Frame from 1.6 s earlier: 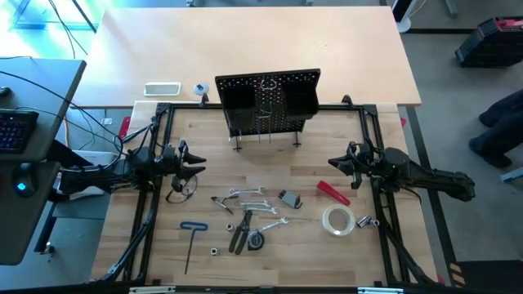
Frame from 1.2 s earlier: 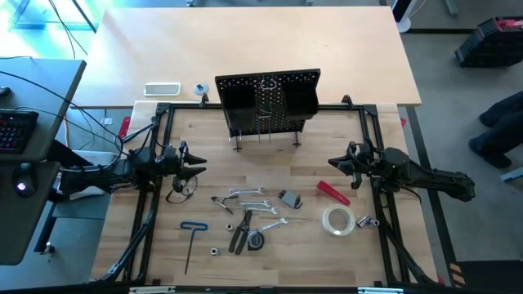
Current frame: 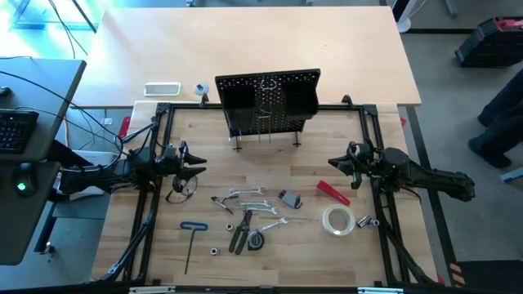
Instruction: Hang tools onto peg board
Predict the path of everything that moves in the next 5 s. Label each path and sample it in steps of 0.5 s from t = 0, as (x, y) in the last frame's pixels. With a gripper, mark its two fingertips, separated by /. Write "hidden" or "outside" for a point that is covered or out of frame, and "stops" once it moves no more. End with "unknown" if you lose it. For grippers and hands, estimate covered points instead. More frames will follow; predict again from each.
robot's right gripper: (328, 161)/(328, 161) (328, 161)/(328, 161) (330, 152)/(330, 152) (338, 166)/(334, 154) (318, 205)/(310, 191) (297, 218)/(296, 205) (291, 207)/(294, 196) (288, 207)/(290, 195) (288, 208)/(290, 197) (283, 215)/(283, 203) (259, 224)/(256, 211)

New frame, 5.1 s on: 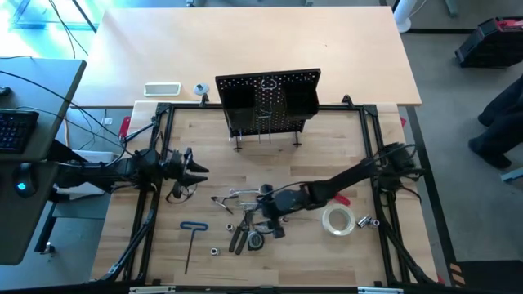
robot's left gripper: (209, 172)/(208, 179) (210, 187)/(207, 193) (208, 194)/(205, 200) (208, 194)/(206, 200) (210, 190)/(208, 196) (212, 178)/(211, 185) (213, 173)/(212, 180) stops
robot's right gripper: (252, 224)/(250, 212) (234, 234)/(230, 222) (223, 237)/(221, 226) (226, 238)/(225, 233) (226, 230)/(224, 223) (251, 150)/(253, 143) (278, 94)/(281, 87) (284, 88)/(287, 82) (286, 87)/(289, 81) (282, 89)/(286, 83) (282, 90)/(287, 83)

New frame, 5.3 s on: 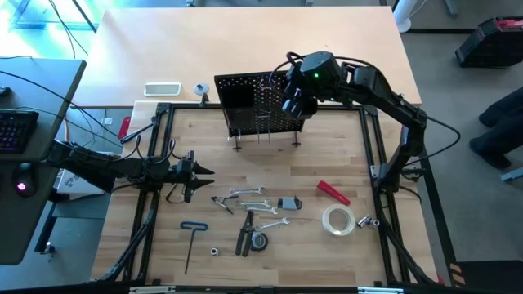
robot's left gripper: (214, 174)/(214, 181) (214, 174)/(214, 181) (214, 174)/(214, 181) (215, 174)/(214, 181) (215, 174)/(214, 181) (215, 174)/(214, 181) (210, 197)/(207, 203) (205, 218)/(200, 225) (209, 231)/(201, 242) (219, 245)/(212, 257) (224, 249)/(218, 261)
robot's right gripper: (282, 91)/(287, 83) (294, 95)/(298, 87) (296, 103)/(300, 96) (294, 103)/(296, 99) (292, 100)/(293, 96) (296, 101)/(298, 96) (299, 122)/(301, 111) (296, 165)/(297, 154) (287, 195)/(288, 185) (286, 210)/(287, 199) (288, 213)/(288, 202)

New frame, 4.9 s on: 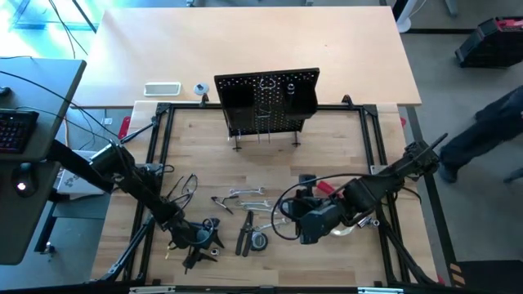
silver socket: (214, 252) (216, 251) (220, 241) (229, 218) (233, 202) (232, 190) (230, 179) (233, 176) (239, 178) (244, 180) (258, 181)
robot's left gripper: (224, 249)/(217, 261) (222, 251)/(219, 257) (227, 240)/(224, 246) (238, 217)/(235, 223) (251, 186)/(249, 194) (254, 186)/(251, 193) (241, 177)/(238, 184) (242, 175)/(239, 182) (245, 175)/(243, 182) (252, 179)/(250, 186) (268, 181)/(265, 187)
robot's right gripper: (287, 213)/(288, 202) (288, 213)/(288, 203) (286, 217)/(286, 206) (284, 212)/(286, 202) (287, 201)/(291, 192) (273, 212)/(276, 202) (267, 205)/(266, 195) (285, 180)/(283, 170) (306, 173)/(304, 162) (323, 171)/(320, 160) (290, 188)/(289, 178)

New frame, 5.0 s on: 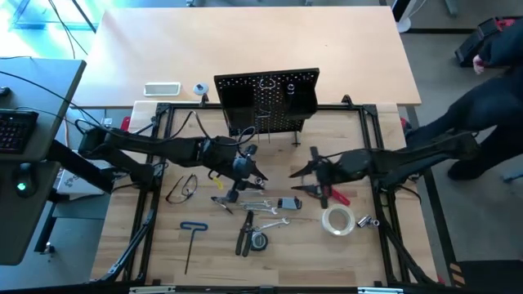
silver socket: (258, 181) (265, 183) (266, 182) (270, 182) (271, 182) (271, 177) (269, 167) (269, 162) (274, 155) (289, 115) (296, 86)
robot's left gripper: (268, 181)/(265, 187) (274, 182)/(271, 189) (275, 182)/(272, 189) (278, 185)/(275, 192) (278, 185)/(275, 191) (276, 176)/(272, 187) (259, 168)/(256, 181) (256, 160)/(254, 174) (253, 157)/(252, 172) (258, 162)/(257, 176) (260, 165)/(258, 179)
robot's right gripper: (290, 188)/(289, 178) (274, 188)/(274, 178) (271, 188)/(270, 179) (268, 187)/(268, 180) (268, 186)/(268, 179) (268, 181)/(269, 174) (270, 172)/(271, 165) (269, 163)/(271, 155) (270, 166)/(271, 157) (288, 116)/(294, 109) (294, 93)/(300, 88)

